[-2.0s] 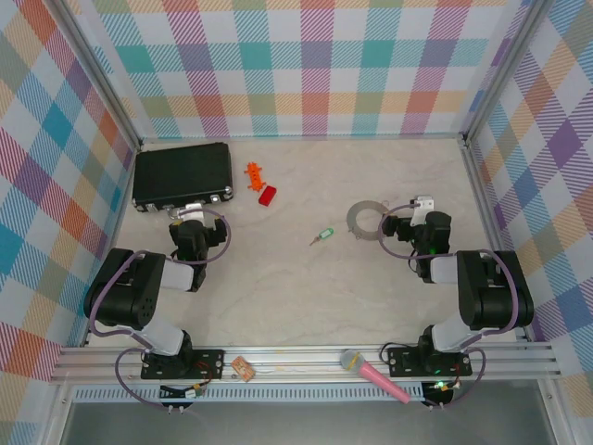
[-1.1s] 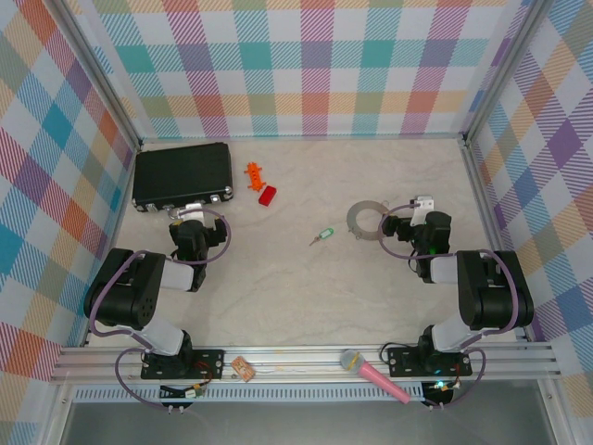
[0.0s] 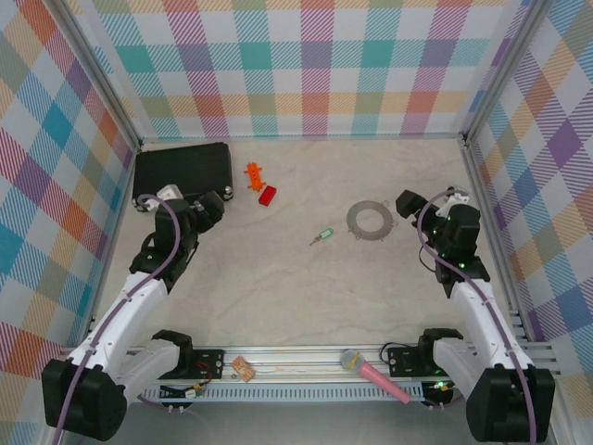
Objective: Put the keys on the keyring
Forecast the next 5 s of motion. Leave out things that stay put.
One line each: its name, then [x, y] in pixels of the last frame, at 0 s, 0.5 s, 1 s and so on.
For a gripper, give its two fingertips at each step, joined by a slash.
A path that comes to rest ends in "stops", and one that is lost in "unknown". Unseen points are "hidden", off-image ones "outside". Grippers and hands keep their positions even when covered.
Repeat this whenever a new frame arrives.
flat metal ring with small keyrings: [370, 221] [370, 221] [370, 221] [370, 221] [370, 221] [369, 221] [362, 223] [354, 226] [340, 224] [319, 226] [309, 228]
robot's left gripper: [186, 217]/[212, 198] [241, 232]/[270, 225] [296, 226]/[318, 230] [333, 236]/[342, 241] [344, 232]/[351, 235] [349, 230]/[353, 233] [349, 231]/[349, 231] [342, 227]/[342, 227] [332, 210]/[332, 210] [313, 209]/[313, 209] [316, 205]/[316, 205]
robot's right gripper: [405, 193]/[428, 207] [361, 200]/[384, 207] [359, 212]/[379, 219] [367, 214]/[388, 222] [366, 214]/[386, 223] [366, 214]/[386, 223] [367, 212]/[388, 221] [369, 205]/[392, 213] [354, 207]/[371, 207] [335, 209]/[345, 206] [330, 205]/[337, 201]

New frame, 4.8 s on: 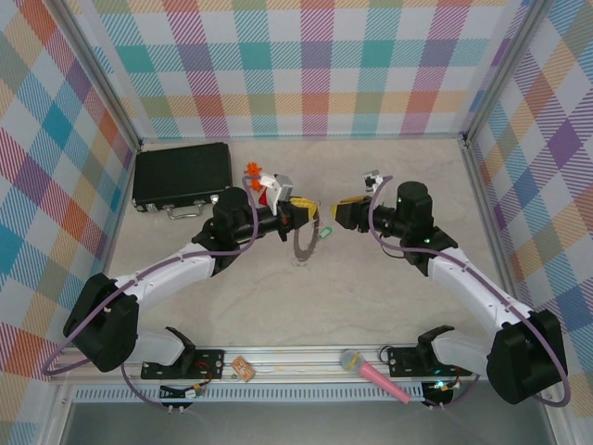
flat metal ring with small keyrings: [307, 233] [311, 222] [318, 222] [324, 223] [308, 229] [292, 236] [280, 240] [279, 237] [282, 235] [275, 239] [277, 238]
key with green tag: [322, 235] [322, 235] [322, 235] [322, 235] [322, 235] [322, 235] [322, 235] [323, 237] [340, 240] [345, 241] [346, 241]
robot's left gripper: [315, 205]/[315, 205] [314, 201]/[314, 201] [314, 199]/[314, 199] [310, 206]/[310, 206] [281, 205]/[281, 206] [269, 224]/[269, 224] stops
robot's right gripper: [332, 207]/[340, 203] [330, 204]/[337, 200] [331, 203]/[338, 199] [330, 205]/[337, 200] [327, 222]/[336, 222] [310, 234]/[321, 235] [313, 236]/[326, 238] [321, 237]/[333, 238] [347, 241]/[358, 241] stops

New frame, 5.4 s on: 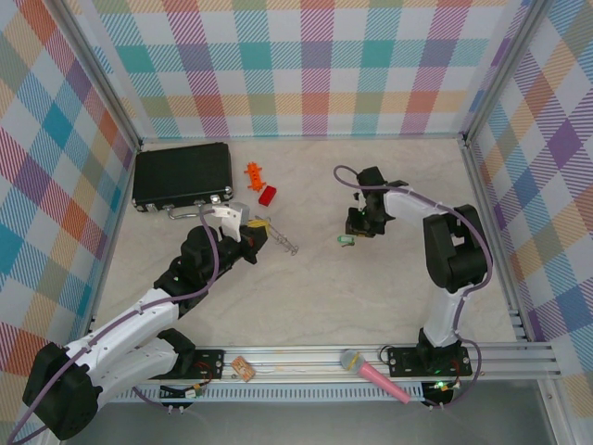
key with green tag: [347, 241] [345, 241] [343, 240] [346, 228] [346, 230] [343, 249] [341, 256] [338, 251] [336, 246] stops
robot's right gripper: [351, 233]/[357, 234] [352, 237]/[355, 237] [351, 237]/[352, 237] [352, 218]/[352, 218] [350, 221]/[350, 221] [345, 236]/[345, 237] [345, 255]/[345, 255] [341, 241]/[341, 241] [342, 232]/[342, 232] [337, 235]/[344, 237] [334, 216]/[342, 217]

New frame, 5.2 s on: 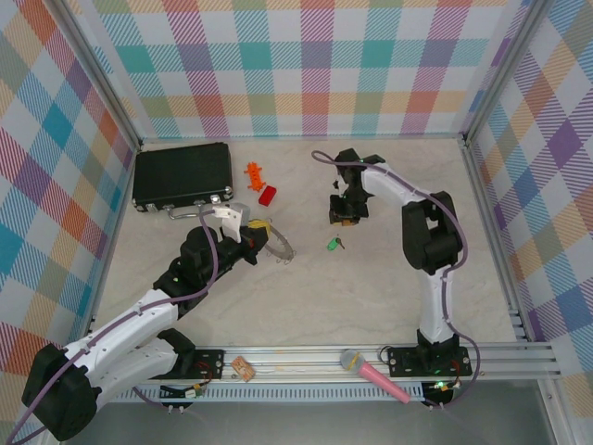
key with green tag: [335, 243] [335, 243] [335, 243] [335, 243] [335, 240] [338, 233] [333, 241] [337, 254] stops
robot's right gripper: [336, 224]/[343, 224] [336, 231]/[342, 230] [336, 235]/[339, 235] [337, 236]/[337, 236] [337, 231]/[337, 231] [338, 228]/[338, 228] [332, 233]/[333, 233] [341, 255]/[341, 255] [337, 257]/[337, 257] [334, 250]/[334, 250] [332, 245]/[332, 245]

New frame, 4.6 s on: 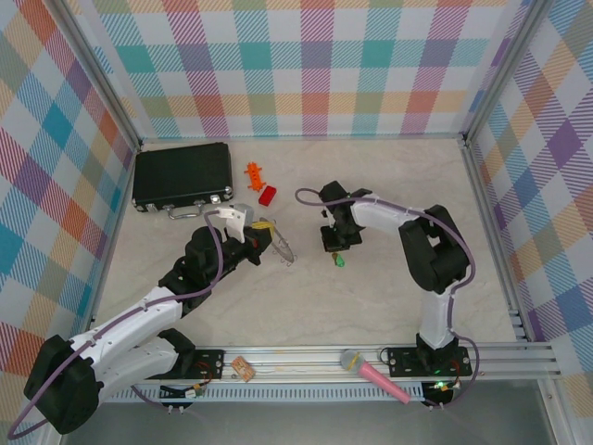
key with green tag: [338, 259] [337, 257] hidden hidden hidden [331, 249] [331, 249] [329, 250] [330, 251] [334, 256] [334, 255]
robot's right gripper: [334, 250]/[334, 250] [332, 245]/[332, 245] [331, 243]/[331, 243] [326, 240]/[326, 240] [321, 239]/[330, 239] [316, 217]/[325, 216] [320, 235]/[326, 234] [324, 244]/[329, 243] stops

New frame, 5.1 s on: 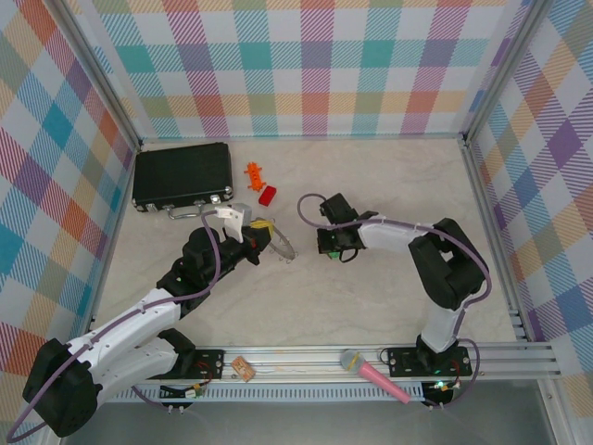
robot's right gripper: [324, 244]/[325, 244] [321, 241]/[321, 240] [315, 237]/[325, 236] [319, 220]/[328, 221] [319, 233]/[326, 234] [322, 239]/[327, 241] [320, 240]/[325, 241] [319, 241]/[322, 241] [318, 243]/[322, 243] [320, 244]/[320, 244] [324, 231]/[324, 231]

